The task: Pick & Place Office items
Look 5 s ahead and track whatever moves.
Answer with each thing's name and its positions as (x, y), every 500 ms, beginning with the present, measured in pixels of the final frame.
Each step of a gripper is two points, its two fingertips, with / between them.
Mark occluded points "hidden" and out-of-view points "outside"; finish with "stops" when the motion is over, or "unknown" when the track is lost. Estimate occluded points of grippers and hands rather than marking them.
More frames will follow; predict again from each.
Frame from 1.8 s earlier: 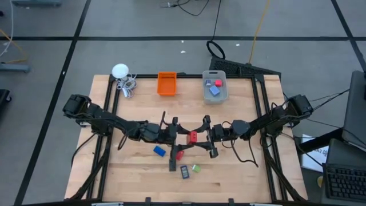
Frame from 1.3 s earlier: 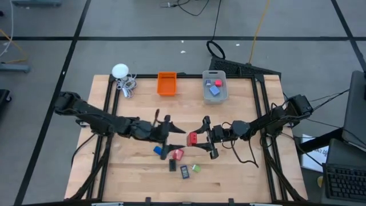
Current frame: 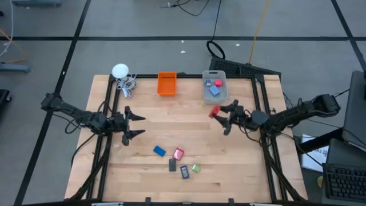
red charger block: (214, 111) (215, 95) (214, 89) (211, 89) (210, 90) (209, 93) stops
robot's left gripper: (145, 119)/(145, 130) (143, 115)/(144, 127) (142, 112)/(144, 122) stops
robot's right gripper: (213, 113)/(215, 106) (213, 95)/(218, 90) (209, 83)/(214, 79) (207, 87)/(212, 84) (206, 91)/(210, 88) (205, 92)/(211, 89) (205, 89)/(210, 86) (211, 120)/(210, 112) (219, 134)/(216, 125) (222, 136)/(219, 127) (225, 134)/(221, 124)

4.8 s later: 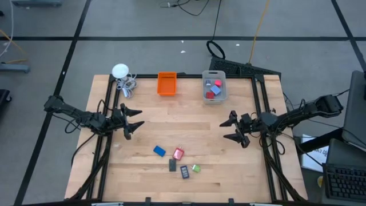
robot's left gripper: (142, 111)/(144, 121) (142, 111)/(144, 121) (142, 111)/(144, 121) (142, 111)/(144, 121) (142, 111)/(144, 121) (142, 111)/(144, 121) (142, 111)/(144, 121) (142, 111)/(144, 121) (141, 110)/(143, 119) (141, 109)/(141, 117) (150, 123)/(149, 131)

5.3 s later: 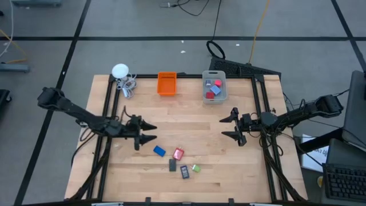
red box with white label: (178, 154) (178, 154) (178, 154) hidden hidden hidden hidden (203, 140) (205, 140) (208, 142) (209, 141)
robot's left gripper: (158, 128)/(158, 137) (174, 145)/(176, 155) (174, 146)/(180, 155) (174, 151)/(182, 158) (174, 149)/(182, 156) (176, 149)/(181, 156) (180, 142)/(185, 149) (198, 134)/(201, 144) (209, 135)/(211, 146) stops
robot's right gripper: (222, 131)/(220, 121) (222, 131)/(219, 121) (222, 131)/(219, 121) (222, 131)/(219, 121) (222, 131)/(219, 121) (222, 131)/(219, 121) (222, 131)/(219, 121) (221, 132)/(219, 122) (214, 140)/(212, 129) (211, 149)/(205, 132) (207, 148)/(203, 132)

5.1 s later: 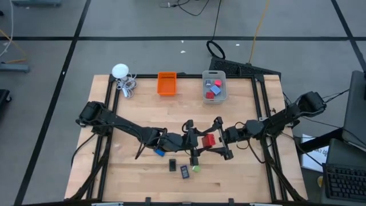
red box with white label: (209, 141) (209, 140) (208, 145) (208, 144) (208, 144) (208, 144) (208, 144) (209, 144) (208, 138) (207, 116) (210, 100)
robot's left gripper: (211, 136)/(212, 147) (211, 137)/(212, 148) (210, 139)/(211, 150) (211, 139)/(212, 150) (210, 137)/(212, 148) (210, 136)/(212, 149) (199, 129)/(201, 144) (184, 134)/(184, 149) (159, 121)/(160, 133) (148, 118)/(148, 130) (147, 117)/(147, 129)
robot's right gripper: (207, 148)/(203, 133) (208, 147)/(204, 131) (209, 148)/(205, 132) (209, 148)/(205, 133) (208, 146)/(205, 135) (209, 148)/(206, 138) (210, 148)/(207, 137) (212, 147)/(208, 137) (210, 145)/(207, 135) (202, 118)/(204, 110) (209, 87)/(214, 83)

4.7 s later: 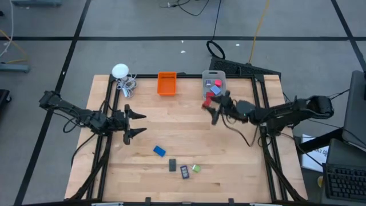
red box with white label: (207, 103) (212, 97) (216, 92) (217, 93) (216, 96) stops
robot's right gripper: (203, 103)/(206, 96) (212, 83)/(217, 79) (212, 89)/(217, 86) (212, 91)/(218, 87) (208, 93)/(212, 89) (201, 121)/(198, 115) (218, 175)/(211, 166) (196, 179)/(196, 166) (196, 172)/(197, 159) (195, 172)/(196, 160) (193, 167)/(194, 156)

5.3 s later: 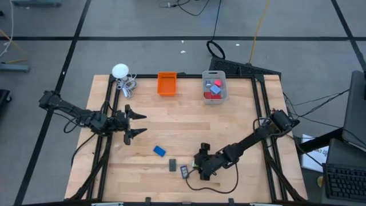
small green and white item: (196, 165) (196, 164) (196, 161) (196, 155) (201, 143) (207, 129) (210, 119) (211, 112) (212, 105) (215, 98) (218, 92)
robot's right gripper: (193, 167)/(194, 157) (192, 164)/(193, 157) (192, 163)/(191, 157) (189, 159)/(189, 153) (201, 145)/(201, 140) (206, 129)/(207, 124) (206, 120)/(207, 116) (206, 112)/(208, 108) (208, 104)/(210, 101) (210, 96)/(213, 93) (214, 90)/(218, 87)

